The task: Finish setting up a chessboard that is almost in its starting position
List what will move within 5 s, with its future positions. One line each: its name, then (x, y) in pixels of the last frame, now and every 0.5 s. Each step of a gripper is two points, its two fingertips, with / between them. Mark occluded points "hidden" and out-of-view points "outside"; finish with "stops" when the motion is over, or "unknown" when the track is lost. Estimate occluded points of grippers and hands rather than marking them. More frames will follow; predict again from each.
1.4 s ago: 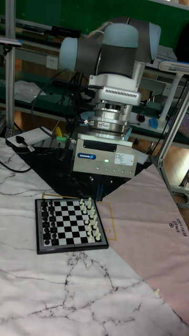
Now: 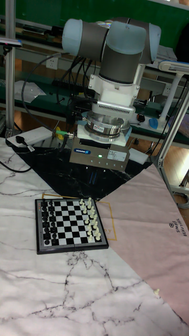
robot gripper: (90, 183)/(94, 184) (104, 201)/(108, 201) (117, 218)/(122, 219) (131, 236)/(136, 237) (144, 253)/(151, 253) (157, 270)/(166, 268) (159, 280)/(168, 278) (158, 287)/(166, 285) (157, 289)/(165, 287) (156, 290)/(165, 288) (156, 291)/(164, 289)

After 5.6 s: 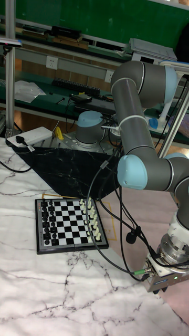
white chess pawn: (157, 292) (157, 292) (154, 287) (130, 263) (111, 244) (100, 236) (90, 228) (87, 223) (86, 218) (85, 215) (86, 215)
robot gripper: (156, 294)/(164, 292) (156, 293)/(162, 292) (152, 288)/(156, 287) (128, 264)/(133, 263) (109, 244)/(113, 244) (99, 236)/(103, 236) (88, 227)/(92, 227) (85, 222)/(89, 222) (84, 218)/(88, 218) (83, 215)/(87, 215) (83, 216)/(88, 216)

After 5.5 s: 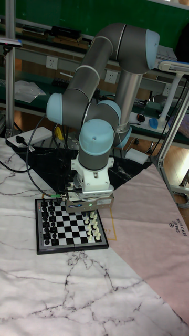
robot gripper: (84, 216)/(88, 216) (84, 217)/(88, 217) (84, 217)/(89, 217) (84, 218)/(89, 217) (83, 217)/(89, 217) (81, 217)/(90, 216) (80, 216)/(89, 215) (80, 215)/(88, 214) (80, 215)/(89, 214) (81, 219)/(88, 218) (82, 223)/(87, 223)

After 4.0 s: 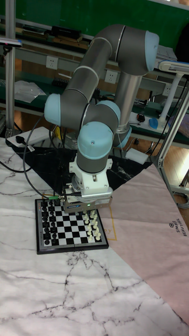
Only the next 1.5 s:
robot gripper: (80, 215)/(89, 214) (81, 219)/(88, 218) (82, 223)/(87, 223) (82, 227)/(86, 228)

